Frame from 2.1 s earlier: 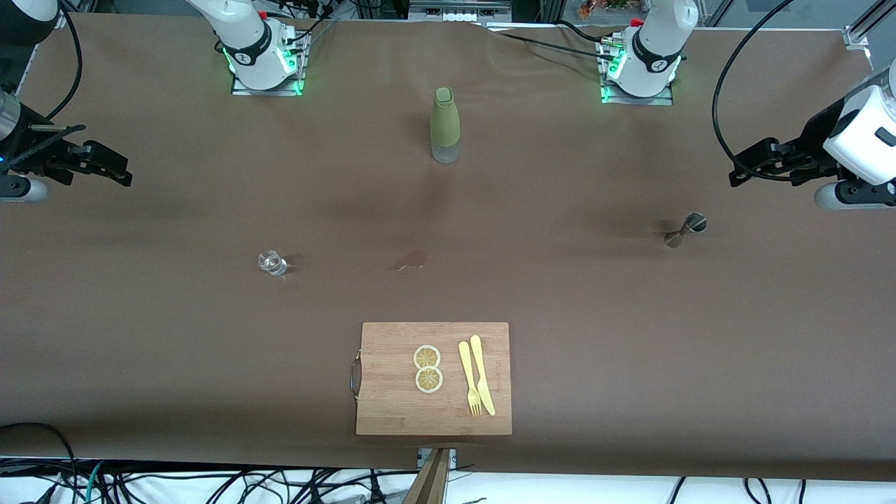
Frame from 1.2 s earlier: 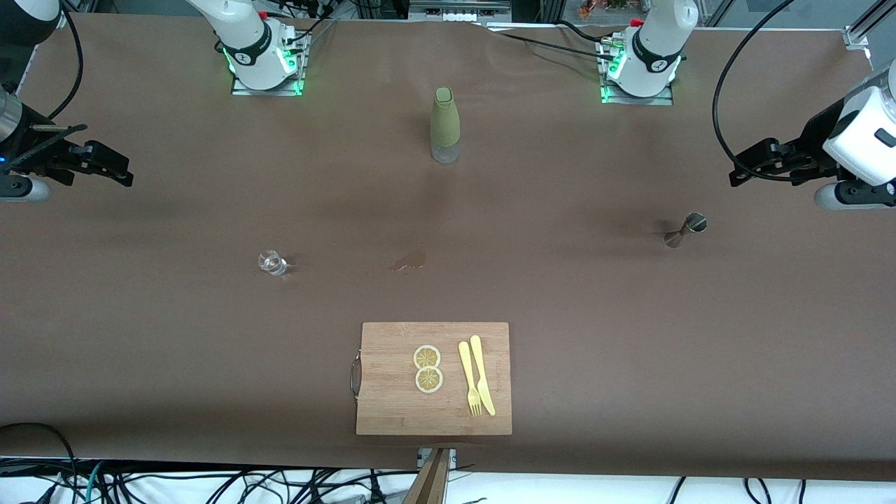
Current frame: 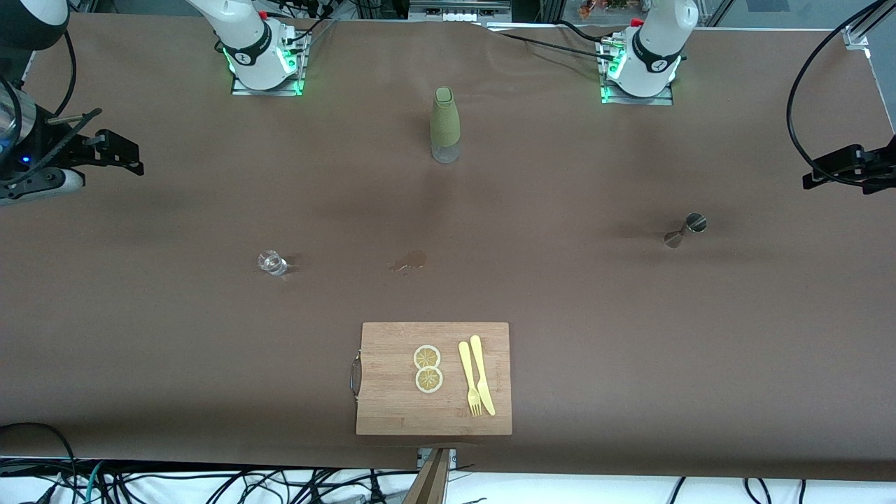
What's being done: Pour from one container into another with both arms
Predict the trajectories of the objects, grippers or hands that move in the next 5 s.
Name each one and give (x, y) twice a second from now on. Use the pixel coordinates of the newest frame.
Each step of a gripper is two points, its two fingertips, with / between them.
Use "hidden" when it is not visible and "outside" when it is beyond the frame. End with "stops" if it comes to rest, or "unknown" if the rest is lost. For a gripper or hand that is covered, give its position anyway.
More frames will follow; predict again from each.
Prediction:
robot's left gripper: (807, 182)/(863, 186) (796, 182)/(838, 207) (783, 185)/(799, 223) (756, 195)/(757, 236) (742, 204)/(739, 245) (719, 213)/(720, 251) (697, 219)/(701, 254) (677, 221)/(680, 255) (677, 217)/(680, 252) (683, 215)/(686, 248) (683, 215)/(686, 248)
robot's right gripper: (84, 181)/(138, 171) (88, 189)/(133, 165) (114, 210)/(141, 177) (164, 234)/(174, 197) (210, 264)/(213, 227) (241, 277)/(243, 241) (262, 284)/(265, 249) (281, 284)/(284, 250) (290, 282)/(293, 251) (295, 279)/(299, 253) (299, 272)/(301, 259)

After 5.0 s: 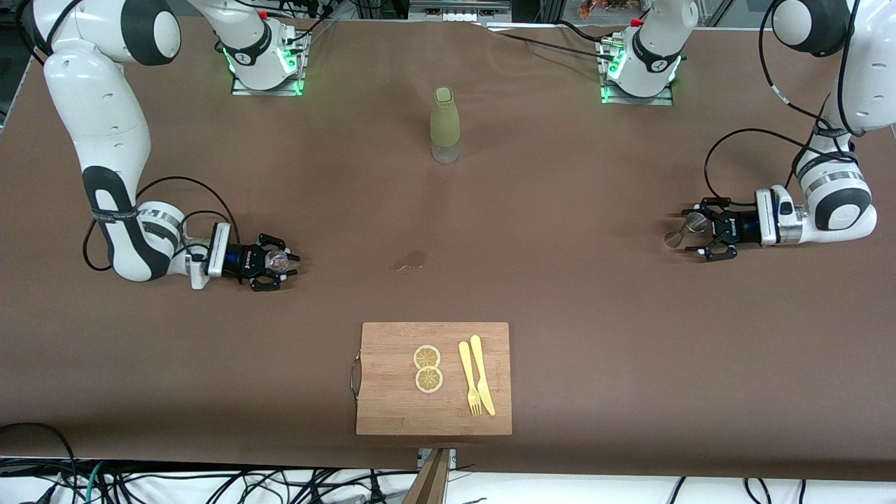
small clear glass cup: (277, 260) (275, 264) (281, 267) (291, 273) (312, 271) (336, 261) (348, 237) (360, 212) (365, 209) stops
metal jigger: (685, 230) (685, 230) (685, 229) (654, 237) (575, 245) (487, 248) (441, 249) (419, 250) (412, 248) (405, 246) (402, 245)
robot's left gripper: (683, 215)/(686, 248) (678, 218)/(680, 243) (675, 226)/(676, 233) (660, 236)/(661, 244) (566, 246)/(566, 255) (473, 246)/(473, 254) (432, 249)/(432, 258) (413, 250)/(413, 259) (407, 248)/(407, 256) (399, 244)/(400, 253) (396, 245)/(397, 253)
robot's right gripper: (299, 272)/(301, 258) (299, 274)/(301, 263) (306, 276)/(307, 265) (316, 283)/(317, 272) (335, 286)/(337, 274) (366, 271)/(367, 259) (372, 247)/(372, 234) (381, 224)/(381, 211) stops

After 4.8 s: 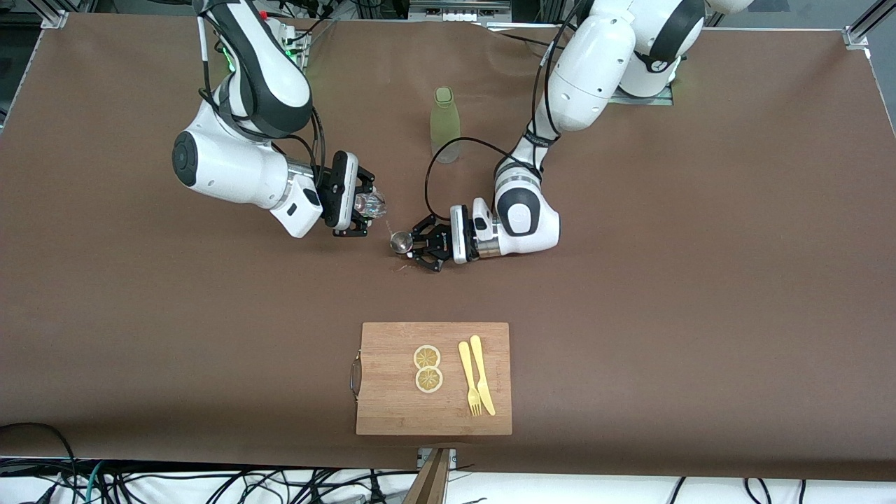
small clear glass cup: (370, 204) (370, 206) (374, 209) (377, 209) (378, 210) (377, 213) (363, 216) (319, 216) (269, 219) (242, 215) (252, 224)
metal jigger: (402, 245) (402, 245) (402, 246) (402, 246) (402, 246) (402, 247) (407, 252) (436, 263) (491, 271) (571, 276) (645, 266)
robot's left gripper: (396, 244)/(397, 252) (396, 245)/(397, 253) (397, 247)/(398, 255) (397, 247)/(398, 255) (397, 247)/(398, 255) (397, 247)/(398, 255) (398, 249)/(399, 257) (424, 262)/(424, 270) (484, 271)/(483, 280) (563, 276)/(563, 284) (640, 267)/(640, 275)
robot's right gripper: (381, 217)/(382, 204) (381, 218)/(383, 205) (383, 221)/(385, 208) (386, 220)/(389, 208) (386, 222)/(389, 210) (384, 229)/(388, 217) (387, 230)/(390, 217) (341, 228)/(342, 216) (295, 228)/(295, 216) (269, 223)/(268, 212) (279, 231)/(278, 221)

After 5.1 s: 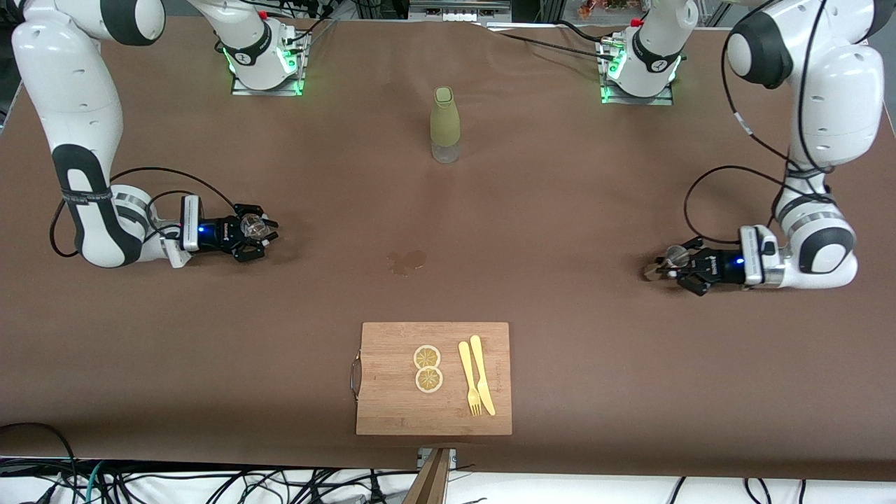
small clear glass cup: (255, 227) (259, 233) (264, 238) (269, 242) stops
metal jigger: (665, 263) (695, 250) stops
robot's left gripper: (655, 262)/(656, 270) (687, 249)/(688, 257) (689, 245)/(690, 253) (691, 237)/(694, 260) (723, 226)/(720, 263) (742, 222)/(738, 261) (744, 213)/(754, 246) (724, 211)/(755, 232) (738, 195)/(781, 216) (768, 179)/(820, 192) (760, 164)/(813, 167)
robot's right gripper: (281, 234)/(281, 223) (285, 239)/(284, 229) (287, 245)/(287, 234) (290, 254)/(290, 233) (273, 262)/(273, 229) (221, 260)/(223, 225) (184, 251)/(189, 212) (146, 236)/(159, 197) (102, 215)/(132, 185) (75, 192)/(122, 178) (55, 161)/(110, 157)

